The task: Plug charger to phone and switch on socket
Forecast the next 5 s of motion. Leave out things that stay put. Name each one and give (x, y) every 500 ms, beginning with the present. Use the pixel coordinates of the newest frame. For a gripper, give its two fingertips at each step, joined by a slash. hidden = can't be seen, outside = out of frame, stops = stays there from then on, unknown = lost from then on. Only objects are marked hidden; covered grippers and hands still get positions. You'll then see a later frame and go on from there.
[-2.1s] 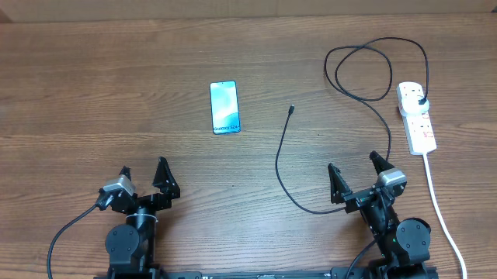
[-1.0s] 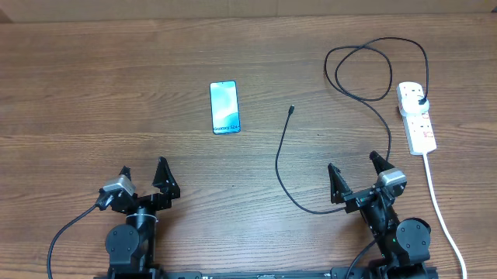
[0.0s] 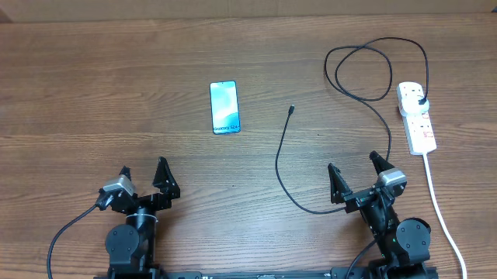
robot's left gripper: (128, 169)/(162, 159) (128, 169)/(162, 159) (128, 169)/(162, 159) (128, 169)/(162, 159) (134, 166)/(170, 160) (138, 159)/(177, 159) (174, 129)/(215, 136) (220, 117)/(260, 123) (224, 127)/(261, 132) (213, 129)/(251, 127) (209, 112)/(245, 107)

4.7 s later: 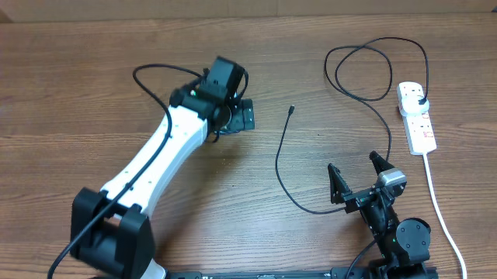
Galaxy smartphone with blue screen: (224, 107) (224, 107) (224, 107) (224, 107) (227, 107) (227, 108) (227, 109) (226, 113) (226, 122) (232, 124) (237, 121)
robot's left gripper: (206, 120)/(244, 116) (212, 116)/(247, 113) (212, 119)/(246, 117) (211, 117)/(244, 114) (214, 116)/(244, 114) (215, 117)/(241, 115) (215, 118)/(240, 116) (215, 119)/(240, 117) (216, 132)/(241, 127) (225, 134)/(250, 126) (232, 131)/(256, 121)
robot's right gripper: (332, 165)/(370, 153) (332, 165)/(370, 153) (332, 165)/(370, 153) (332, 165)/(370, 153) (332, 165)/(370, 153) (332, 165)/(370, 153) (332, 165)/(370, 153) (332, 165)/(370, 153) (332, 165)/(370, 153) (321, 175)/(342, 164) (314, 182)/(326, 172)

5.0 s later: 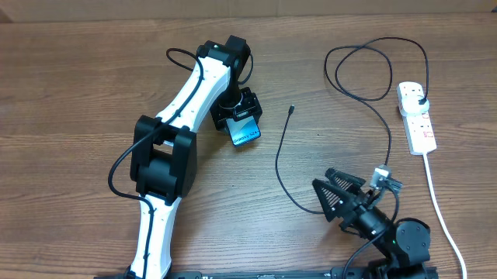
Galaxy smartphone with blue screen: (237, 121) (238, 121) (230, 129) (228, 133) stops
robot's left gripper: (232, 131)/(256, 121) (233, 130)/(257, 119) (239, 127)/(254, 119) (229, 131)/(260, 116) (219, 132)/(251, 119) (217, 131)/(250, 118) (217, 131)/(250, 118) (217, 129)/(249, 116) (213, 121)/(246, 109) (210, 125)/(242, 113) (214, 132)/(244, 119)
robot's right gripper: (314, 182)/(326, 172) (278, 163)/(300, 160) (246, 136)/(268, 136) (251, 135)/(278, 139) (262, 146)/(292, 146) (263, 147)/(294, 147) stops

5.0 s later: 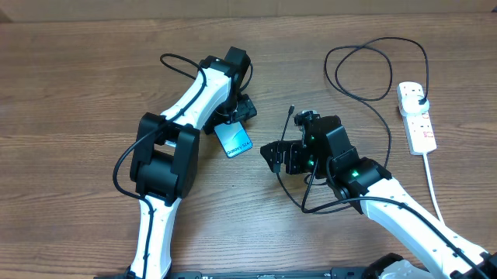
Galaxy smartphone with blue screen: (228, 133) (228, 133) (231, 133) (234, 133) (232, 133) (232, 133) (232, 133) (232, 134) (235, 134) (244, 127) (253, 122)
robot's left gripper: (214, 132)/(244, 119) (215, 134)/(245, 119) (222, 141)/(250, 126) (225, 146)/(253, 132) (225, 147)/(251, 130) (227, 144)/(248, 130) (227, 144)/(248, 130) (227, 145)/(247, 131) (229, 146)/(250, 133) (241, 137)/(262, 122) (251, 132)/(271, 116)
robot's right gripper: (264, 150)/(295, 148) (264, 151)/(295, 147) (264, 151)/(295, 147) (264, 151)/(294, 148) (264, 152)/(295, 149) (264, 153)/(294, 149) (263, 153)/(294, 149) (264, 152)/(295, 148) (272, 151)/(303, 149) (261, 143)/(289, 141) (258, 135)/(282, 138)

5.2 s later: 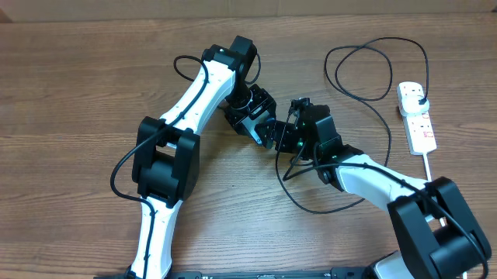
Galaxy smartphone with blue screen: (255, 122) (256, 121) (258, 123) (271, 113) (274, 107) (272, 101) (250, 100) (242, 102) (232, 106) stops
robot's left gripper: (253, 133)/(273, 116) (255, 133)/(275, 116) (256, 130)/(276, 112) (226, 107)/(257, 85) (211, 107)/(245, 88) (221, 121)/(245, 110) (233, 109)/(246, 96) (241, 99)/(249, 90) (244, 98)/(249, 92) (234, 93)/(236, 89) (235, 92)/(235, 92)
robot's right gripper: (259, 128)/(281, 132) (265, 124)/(277, 128) (269, 126)/(269, 126) (285, 117)/(285, 117) (297, 106)/(297, 106) (289, 106)/(289, 106) (266, 106)/(266, 106) (259, 109)/(259, 109) (252, 113)/(252, 113) stops

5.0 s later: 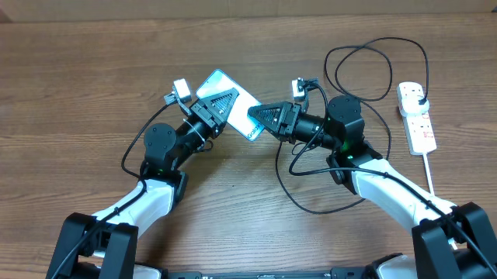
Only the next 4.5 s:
Galaxy smartphone with blue screen: (231, 105) (220, 116) (238, 102) (239, 108) (235, 109) (228, 109) (228, 110) (223, 110) (211, 107) (209, 106)
robot's left gripper: (235, 92)/(235, 92) (220, 105)/(220, 104) (242, 96)/(242, 95) (245, 104)/(245, 103) (238, 102)/(238, 101) (236, 104)/(236, 103) (236, 104)/(236, 104) (230, 103)/(230, 102) (216, 99)/(216, 98) (216, 99)/(215, 98)
robot's right gripper: (252, 110)/(255, 114) (290, 106)/(295, 106) (292, 138)/(312, 147) (304, 155)/(331, 164) (305, 158)/(333, 167) (305, 159)/(333, 167) (305, 151)/(331, 156) (285, 137)/(315, 135) (278, 114)/(300, 114) (275, 118)/(293, 118)

